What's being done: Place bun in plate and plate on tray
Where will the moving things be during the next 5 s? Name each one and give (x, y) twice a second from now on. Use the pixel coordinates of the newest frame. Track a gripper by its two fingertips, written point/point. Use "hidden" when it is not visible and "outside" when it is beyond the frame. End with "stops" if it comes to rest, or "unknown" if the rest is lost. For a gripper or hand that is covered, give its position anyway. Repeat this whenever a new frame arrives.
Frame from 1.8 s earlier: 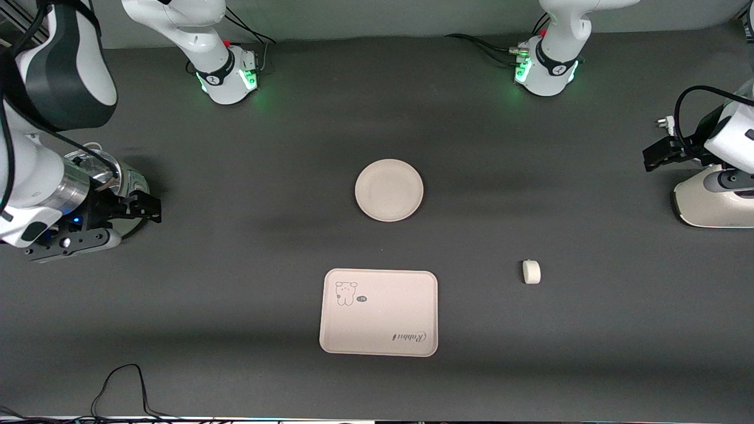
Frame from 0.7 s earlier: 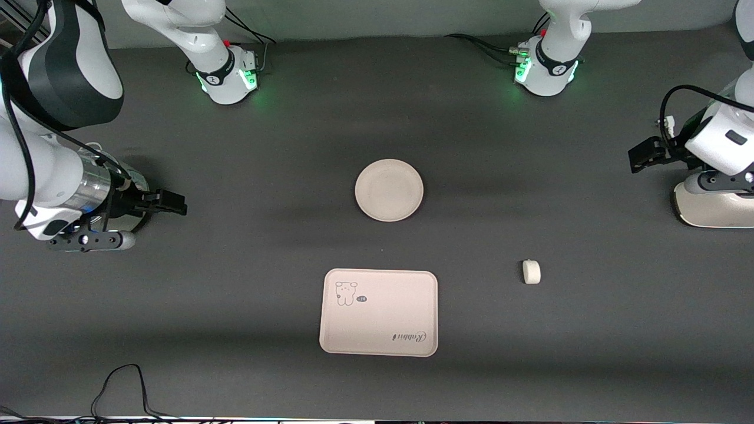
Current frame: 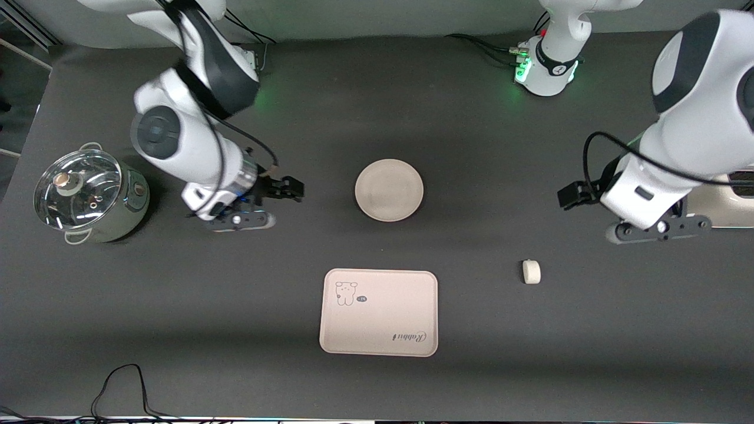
robot's left gripper: (567, 206)/(615, 201) (555, 249)/(599, 244) (540, 274)/(578, 269) (519, 279)/(552, 275) (517, 276)/(547, 272) (525, 275)/(533, 274) (541, 266)/(544, 266) (501, 225)/(506, 224) (420, 203)/(425, 201) (398, 204)/(406, 200) (386, 204)/(414, 192)
robot's right gripper: (263, 202)/(299, 199) (296, 192)/(327, 195) (302, 194)/(333, 198) stops

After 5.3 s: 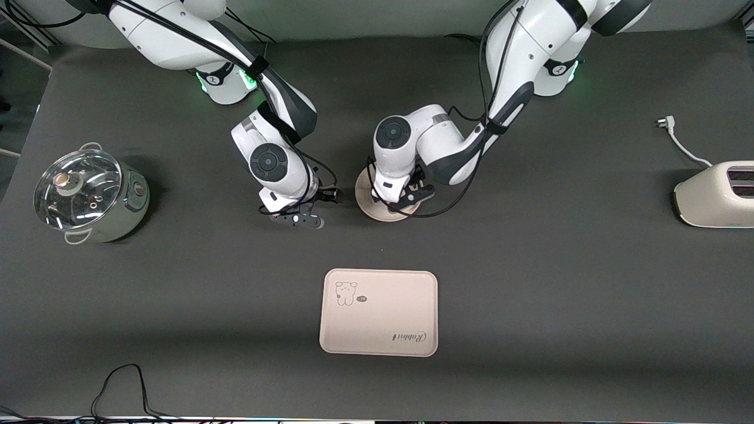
small white bun: hidden hidden (399, 201) (399, 201) (399, 209) (399, 216) (398, 224) (396, 259) (393, 295) (390, 331) (396, 326)
round beige plate: (389, 190) (389, 190) (389, 190) (390, 190) (389, 196) (388, 203) (388, 209) (385, 243) (383, 278) (381, 312) (381, 315)
robot's left gripper: (385, 199)/(412, 186) (382, 197)/(409, 183) (442, 232)/(473, 217) (555, 243)/(593, 231) (595, 238)/(635, 228) (617, 212)/(662, 205) (640, 191)/(689, 184) (632, 196)/(681, 191) (629, 199)/(677, 196) (621, 200)/(669, 198) (618, 201)/(665, 199)
robot's right gripper: (304, 196)/(334, 200) (315, 197)/(345, 200) (336, 196)/(365, 197) (345, 194)/(370, 194) (348, 196)/(365, 196) (358, 197)/(360, 197) (352, 207)/(353, 207) (355, 240)/(357, 240) (335, 302)/(336, 302) (343, 304)/(346, 305) (323, 298)/(345, 298)

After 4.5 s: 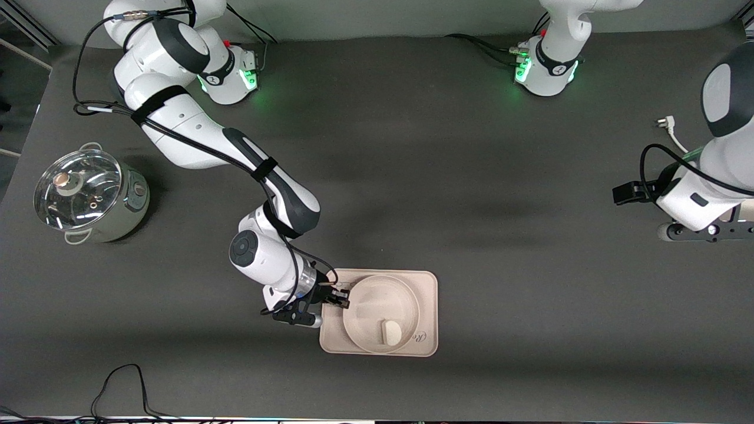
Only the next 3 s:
robot's left gripper: (620, 200)/(668, 198) (618, 201)/(665, 199) (620, 201)/(667, 199) (620, 202)/(667, 200) (626, 199)/(675, 196) (628, 177)/(677, 174) (629, 178)/(677, 174)
robot's right gripper: (343, 304)/(346, 305) (321, 297)/(343, 297) (212, 247)/(251, 243) (160, 209)/(202, 205) (150, 209)/(189, 204) (107, 182)/(150, 178) (100, 197)/(141, 194)

